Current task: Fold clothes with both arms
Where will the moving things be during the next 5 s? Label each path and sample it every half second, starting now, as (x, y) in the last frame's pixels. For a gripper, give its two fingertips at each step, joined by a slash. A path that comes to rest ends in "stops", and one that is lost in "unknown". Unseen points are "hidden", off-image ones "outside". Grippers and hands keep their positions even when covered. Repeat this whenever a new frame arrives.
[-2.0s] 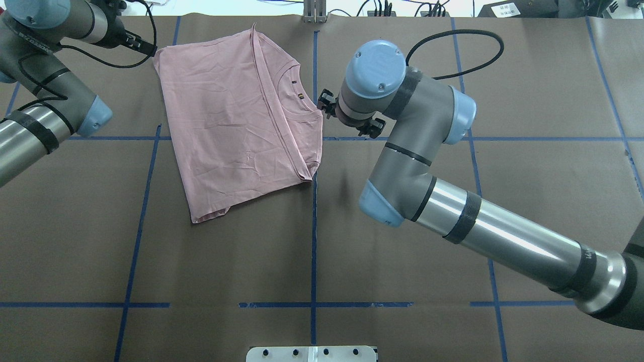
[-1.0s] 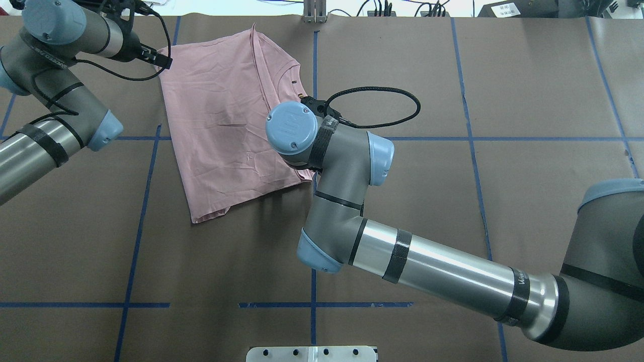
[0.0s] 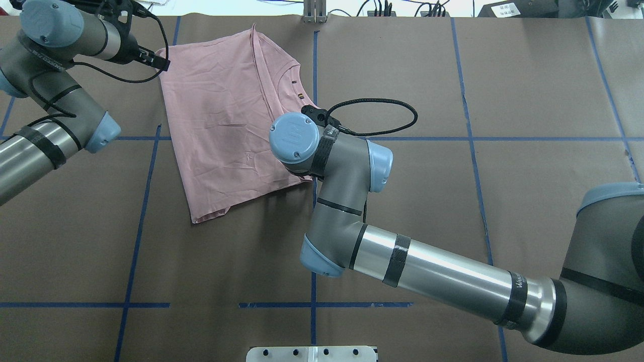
pink shirt: (236, 123) (236, 123) (236, 123) (236, 123) (242, 128) (270, 156) (292, 182) (297, 191) stops
robot's left gripper: (138, 51)/(168, 66) (137, 51)/(168, 66) (137, 51)/(168, 66) (137, 51)/(168, 66) (137, 52)/(168, 66) (140, 51)/(171, 66) (158, 58)/(188, 69) (188, 117)/(221, 120) (202, 213)/(240, 212) (213, 276)/(241, 270) (220, 290)/(240, 285)
robot's right gripper: (295, 163)/(313, 174) (296, 164)/(314, 174) (298, 165)/(314, 174) (304, 168)/(304, 168) (306, 164)/(306, 164) (345, 195)/(345, 195) (359, 248)/(360, 248) (357, 258)/(357, 258) stops

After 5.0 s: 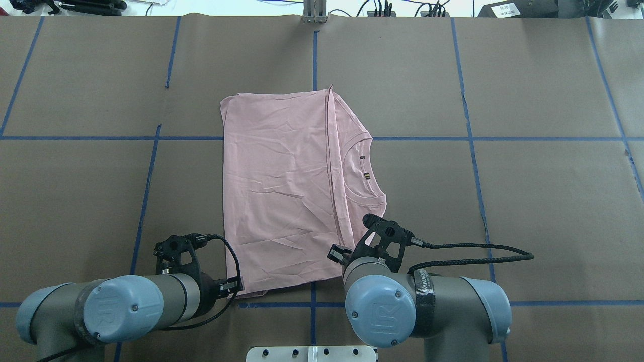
pink shirt: (298, 192) (298, 192) (298, 192) (298, 192) (298, 192) (298, 192) (298, 192) (298, 192) (300, 203) (303, 228) (304, 246)
robot's left gripper: (220, 290)/(241, 285) (229, 290)/(248, 286) (227, 290)/(246, 286) (226, 291)/(245, 286) (227, 292)/(244, 288) (229, 294)/(243, 291) (229, 295)/(242, 292) (235, 295)/(236, 294) (238, 293)/(239, 293) (218, 315)/(218, 315) (218, 295)/(219, 295)
robot's right gripper: (356, 255)/(356, 255) (356, 254)/(357, 254) (356, 254)/(357, 254) (356, 254)/(356, 254) (356, 254)/(356, 254) (356, 254)/(357, 254) (356, 254)/(357, 254) (356, 254)/(357, 254) (359, 253)/(359, 253) (384, 278)/(385, 279) (389, 278)/(389, 278)

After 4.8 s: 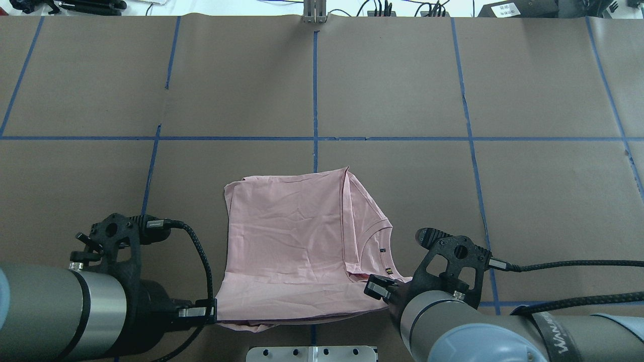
pink shirt: (305, 250) (304, 242) (303, 235) (303, 227) (304, 210) stops
robot's left gripper: (211, 315)/(212, 315) (231, 260)/(231, 260) (235, 200)/(235, 200) (233, 168)/(234, 168) (215, 150)/(234, 152) (172, 115)/(208, 125) (58, 60)/(95, 84) outside outside outside outside
robot's right gripper: (395, 286)/(396, 286) (373, 252)/(374, 252) (356, 198)/(357, 198) (348, 164)/(348, 164) (349, 138)/(369, 144) (365, 104)/(402, 111) (478, 65)/(520, 60) outside outside outside outside

